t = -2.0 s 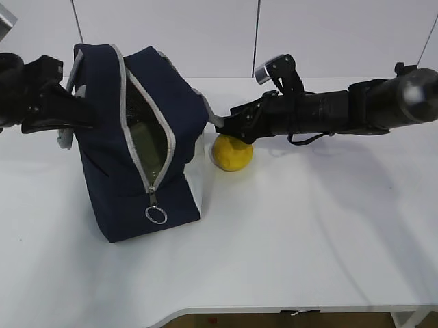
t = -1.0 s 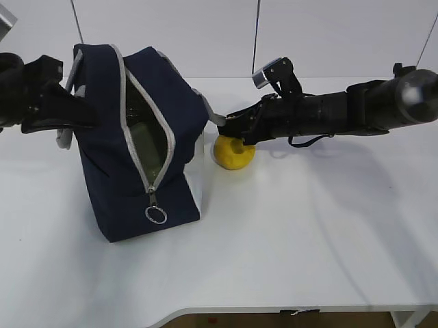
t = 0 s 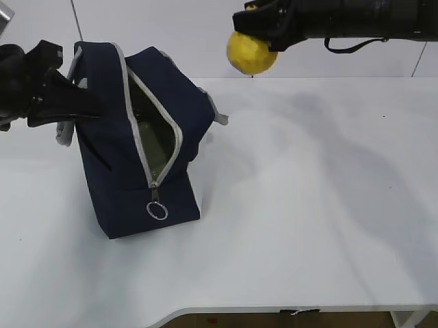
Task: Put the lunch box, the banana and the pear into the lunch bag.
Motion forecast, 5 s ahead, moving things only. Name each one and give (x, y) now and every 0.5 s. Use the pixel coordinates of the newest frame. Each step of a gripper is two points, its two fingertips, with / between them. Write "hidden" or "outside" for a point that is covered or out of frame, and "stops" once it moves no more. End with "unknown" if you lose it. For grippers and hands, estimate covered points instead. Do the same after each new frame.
yellow pear: (252, 46) (179, 54) (139, 75) (150, 116) (147, 116) (143, 114) (142, 113) (142, 113) (142, 113) (140, 113) hidden
navy and white lunch bag: (140, 140) (141, 140) (141, 139) (142, 139) (142, 139) (142, 140) (142, 140) (142, 140) (142, 140) (142, 139) (167, 121)
green lunch box: (150, 154) (151, 154) (152, 154) (153, 154) (152, 154) (151, 154) (151, 154) (151, 154) (151, 154) (151, 153) (172, 135)
robot's left gripper: (102, 110)/(102, 110) (103, 108)/(103, 108) (104, 109)/(104, 108) (105, 110)/(105, 109) (106, 110)/(106, 110) (106, 112)/(106, 112) (106, 112)/(106, 112) (106, 113)/(106, 112) (106, 113)/(106, 112) (105, 112)/(105, 112) (116, 84)/(116, 84)
robot's right gripper: (236, 24)/(245, 15) (153, 23)/(162, 11) (126, 59)/(136, 47) (125, 77)/(144, 59) (144, 32)/(173, 22) (149, 15)/(181, 16) (195, 6)/(224, 10) (184, 55)/(208, 60) (178, 78)/(200, 84) (185, 82)/(186, 83) (202, 53)/(203, 53)

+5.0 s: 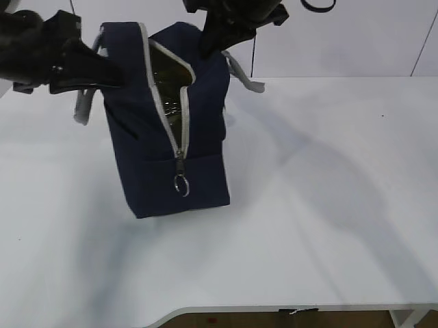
navy and white lunch bag: (169, 120) (242, 115) (260, 128) (277, 139) (280, 138) stops
green lunch box: (174, 133) (249, 130) (268, 145) (287, 159) stops
robot's left gripper: (123, 80)/(123, 80) (207, 78)/(207, 78) (257, 116)/(257, 116) (258, 118)/(258, 118) (258, 118)/(258, 118) (257, 118)/(258, 118) (257, 118)/(257, 118) (257, 118)/(257, 118) (258, 119)/(258, 119) (259, 122)/(259, 122) (260, 124)/(260, 124)
robot's right gripper: (206, 50)/(206, 50) (279, 39)/(279, 39) (314, 87)/(315, 87) (309, 86)/(318, 86) (313, 59)/(341, 60) (343, 71)/(372, 68) (356, 201)/(379, 180) (324, 293)/(336, 255) (289, 263)/(303, 234) (276, 255)/(290, 233) (275, 238)/(289, 217)

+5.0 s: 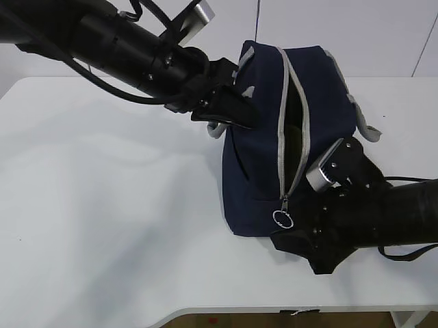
robot's left gripper: (260, 124)/(260, 124) (260, 124)/(260, 124) (260, 125)/(260, 125) (260, 125)/(260, 125) (260, 125)/(260, 125) (260, 125)/(260, 125) (260, 124)/(260, 124) (257, 128)/(257, 128) (255, 125)/(255, 125) (256, 124)/(256, 124) (247, 124)/(264, 120)
robot's right gripper: (273, 240)/(288, 219) (263, 242)/(276, 223) (265, 239)/(272, 228) (268, 234)/(268, 234) (268, 236)/(268, 235) (280, 232)/(281, 232) (288, 221)/(288, 221) (292, 205)/(292, 204) (296, 157)/(296, 156) (310, 120)/(310, 120) (309, 128)/(309, 128)

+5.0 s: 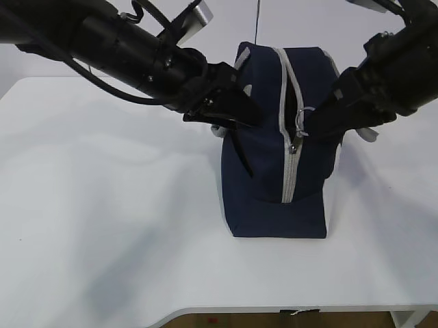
robot's left gripper: (248, 124)/(262, 121) (245, 98)/(270, 94) (219, 102)/(244, 105) (227, 134)/(247, 148) (233, 139)/(252, 161) (251, 139)/(269, 160) (259, 151)/(261, 153) (260, 151)/(260, 151) (261, 151)/(261, 151) stops
robot's right gripper: (309, 129)/(309, 129) (309, 129)/(309, 129) (310, 130)/(311, 130) (311, 133)/(311, 132) (309, 133)/(309, 133) (307, 130)/(307, 130) (307, 130)/(307, 130) (305, 116)/(305, 116) (306, 85)/(307, 85) (294, 63)/(295, 63) (293, 66)/(293, 66)

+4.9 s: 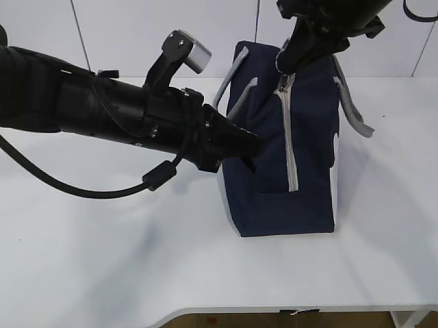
navy and white lunch bag: (283, 139) (285, 137) (285, 137) (285, 138) (284, 138) (283, 139) (284, 140) (283, 140) (282, 142) (281, 143) (269, 140)
robot's left gripper: (263, 149)/(263, 149) (264, 146)/(264, 146) (264, 144)/(264, 144) (264, 144)/(264, 144) (264, 144)/(264, 144) (262, 150)/(262, 150) (261, 157)/(261, 157) (261, 157)/(261, 157) (260, 160)/(260, 160) (260, 161)/(260, 161) (234, 148)/(234, 148)
robot's right gripper: (288, 65)/(288, 65) (303, 53)/(303, 53) (328, 80)/(328, 80) (313, 63)/(313, 63) (304, 71)/(304, 71) (307, 73)/(307, 73) (315, 47)/(315, 47) (295, 25)/(296, 25) (278, 29)/(279, 29) (282, 56)/(282, 56) (285, 61)/(285, 61)

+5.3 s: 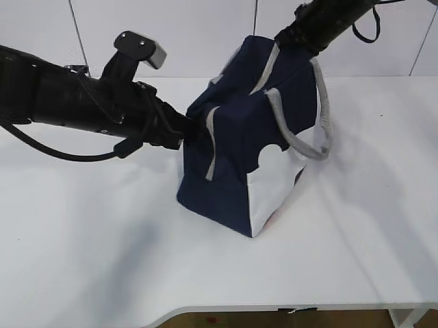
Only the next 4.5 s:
navy and white lunch bag: (254, 135) (224, 137) (214, 143) (214, 141) (214, 140) (214, 139) (214, 140) (215, 140) (215, 140) (219, 140)
robot's left gripper: (198, 130)/(198, 130) (157, 110)/(157, 110) (149, 98)/(149, 98) (149, 98)/(149, 98) (148, 97)/(148, 97) (148, 97)/(148, 97) (150, 98)/(150, 98) (156, 100)/(156, 100) (158, 100)/(160, 101) (151, 87)/(168, 100)
robot's right gripper: (273, 68)/(274, 68) (288, 97)/(288, 97) (320, 130)/(320, 130) (319, 92)/(319, 92) (305, 106)/(306, 106) (316, 121)/(316, 121) (314, 147)/(314, 147) (310, 148)/(311, 149) (291, 143)/(307, 148) (325, 158)/(332, 143)

